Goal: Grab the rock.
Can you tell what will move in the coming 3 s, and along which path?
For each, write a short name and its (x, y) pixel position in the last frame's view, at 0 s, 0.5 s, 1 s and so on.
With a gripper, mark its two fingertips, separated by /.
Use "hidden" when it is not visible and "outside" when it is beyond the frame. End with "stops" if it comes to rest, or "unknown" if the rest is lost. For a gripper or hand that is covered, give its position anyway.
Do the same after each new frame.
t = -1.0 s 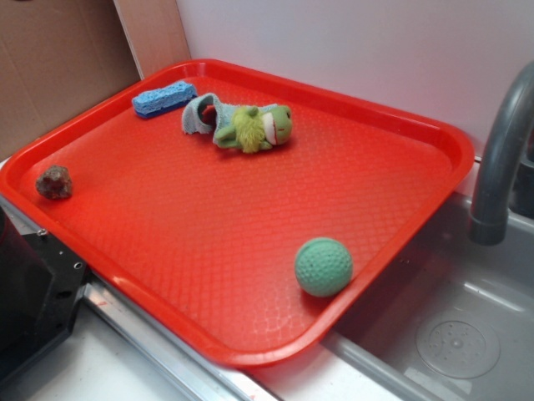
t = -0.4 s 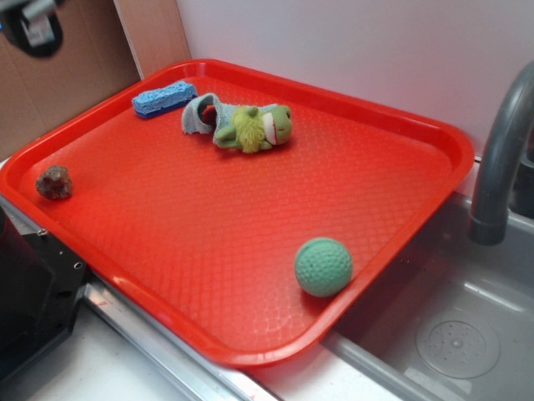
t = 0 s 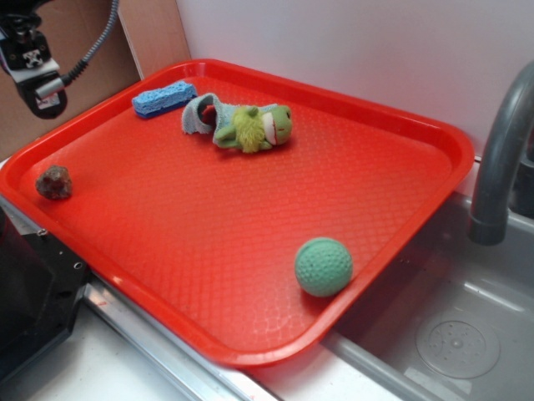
robot's right gripper: (35, 85)/(63, 116) (36, 85)/(64, 116) (35, 130)/(56, 161) (41, 172)/(52, 205) (55, 184)/(67, 216) (55, 188)/(67, 214) (48, 126)/(68, 149)

